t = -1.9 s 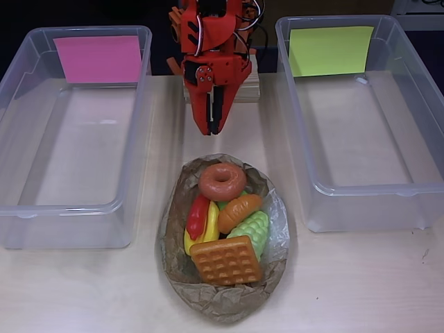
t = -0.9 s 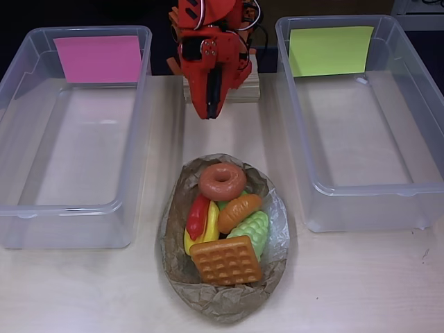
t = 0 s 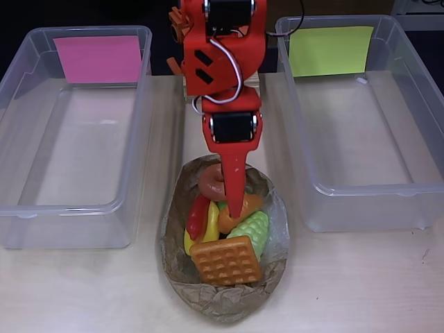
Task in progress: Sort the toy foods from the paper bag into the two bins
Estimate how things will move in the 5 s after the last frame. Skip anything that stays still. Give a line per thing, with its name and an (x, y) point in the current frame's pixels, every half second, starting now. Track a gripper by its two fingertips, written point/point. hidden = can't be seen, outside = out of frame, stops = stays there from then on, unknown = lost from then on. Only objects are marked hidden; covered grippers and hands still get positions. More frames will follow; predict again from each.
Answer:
toy waffle: (226, 261) (226, 261) (225, 261) (231, 246) (258, 189) (294, 123) (311, 110) (328, 97) (334, 94) (339, 108) (339, 108)
light green toy grapes: (248, 237) (248, 238) (248, 239) (247, 244) (246, 248) stops
gripper: (229, 190)/(230, 205) (230, 235)/(240, 268) (226, 245)/(230, 266) (230, 253)/(230, 255) (255, 186)/(255, 187) (310, 88)/(310, 89) (374, 56)/(373, 57) (348, 80)/(347, 81) (352, 90)/(333, 103) (375, 80)/(366, 100) (386, 83)/(395, 102)

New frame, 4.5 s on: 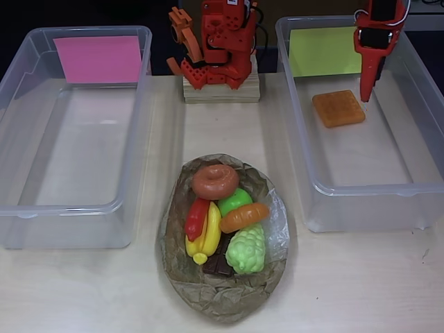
brown toy donut: (215, 182) (215, 182) (215, 182) (215, 182) (206, 189) (207, 187) (205, 187) (222, 152) (302, 96) (347, 97) (348, 128)
gripper: (375, 80)/(366, 100) (386, 83)/(395, 102) (269, 113)/(264, 132) (235, 140)/(210, 183) (233, 173)/(199, 210) (235, 177)/(201, 209) (224, 183)/(200, 206) (234, 158)/(212, 186) (313, 79)/(293, 101) (373, 93)/(354, 113) (360, 129)/(339, 152)

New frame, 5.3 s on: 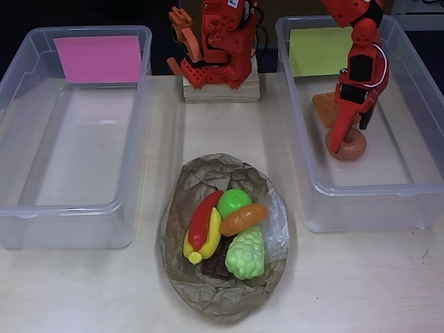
toy croissant: (243, 219) (243, 219) (243, 219) (243, 219) (244, 218) (244, 211) (245, 205) (250, 181) (282, 95) (344, 48) (359, 56)
gripper: (363, 128)/(337, 156) (372, 105)/(366, 137) (373, 75)/(392, 83) (239, 121)/(244, 132) (235, 172)/(245, 203) (239, 194)/(250, 227) (241, 208)/(246, 224) (242, 182)/(245, 194) (271, 88)/(273, 96) (347, 36)/(345, 43) (360, 51)/(352, 57)

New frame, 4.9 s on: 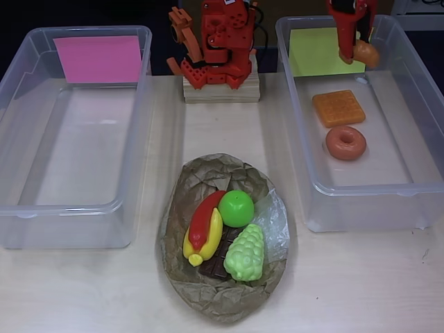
toy croissant: (359, 53) (359, 65) (359, 77) (359, 87) stops
red toy chili pepper: (203, 219) (203, 219) (203, 219) (203, 219) (203, 219) (203, 219) (200, 221) (193, 224) (190, 224) (187, 224) (184, 223)
gripper: (361, 47)/(353, 53) (361, 72)/(351, 80) (365, 79)/(347, 95) (369, 69)/(360, 87) (330, 96)/(332, 116) (230, 159)/(204, 186) (217, 211)/(203, 219) (216, 231)/(198, 239) (214, 223)/(186, 237) (225, 222)/(198, 235) (220, 214)/(187, 231)

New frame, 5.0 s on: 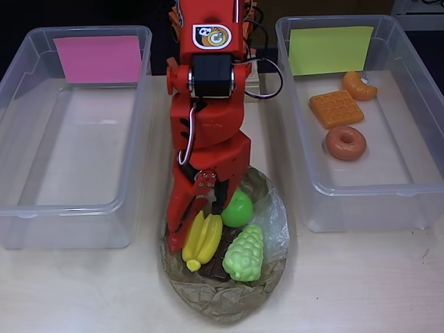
red toy chili pepper: (184, 223) (186, 222) (189, 217) (193, 213) (199, 210) (205, 196) (212, 178) (224, 186) (234, 207) (236, 211) (236, 211)
yellow toy bananas: (202, 240) (205, 239) (207, 235) (206, 233) (209, 237) (212, 243) stops
light green toy grapes: (244, 254) (246, 254) (250, 255) (251, 255) stops
toy chocolate bar: (221, 254) (224, 254) (226, 255) (228, 255) stops
gripper: (220, 214)/(187, 231) (207, 225)/(176, 238) (202, 226)/(182, 234) (207, 219)/(188, 227) (210, 219)/(200, 223) (211, 200)/(205, 203) (218, 181)/(216, 182) (237, 187)/(236, 187) (262, 208)/(260, 210) (257, 184)/(240, 208) (257, 198)/(247, 225)

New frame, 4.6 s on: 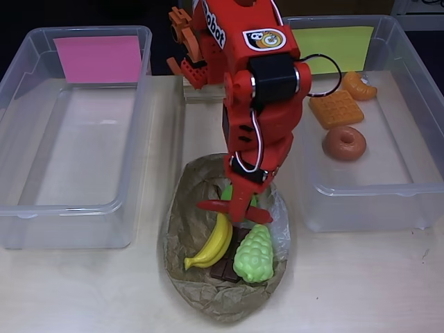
red toy chili pepper: (236, 211) (236, 211) (223, 192) (208, 169) (192, 146) (129, 117) (53, 86) (76, 138) stops
gripper: (256, 186)/(241, 211) (254, 197)/(244, 223) (250, 199)/(242, 221) (251, 198)/(249, 205) (227, 159)/(222, 166) (118, 94)/(108, 95) (68, 89)/(53, 90) (82, 109)/(64, 113) (98, 117)/(69, 123) (202, 204)/(185, 211) (256, 233)/(237, 232)

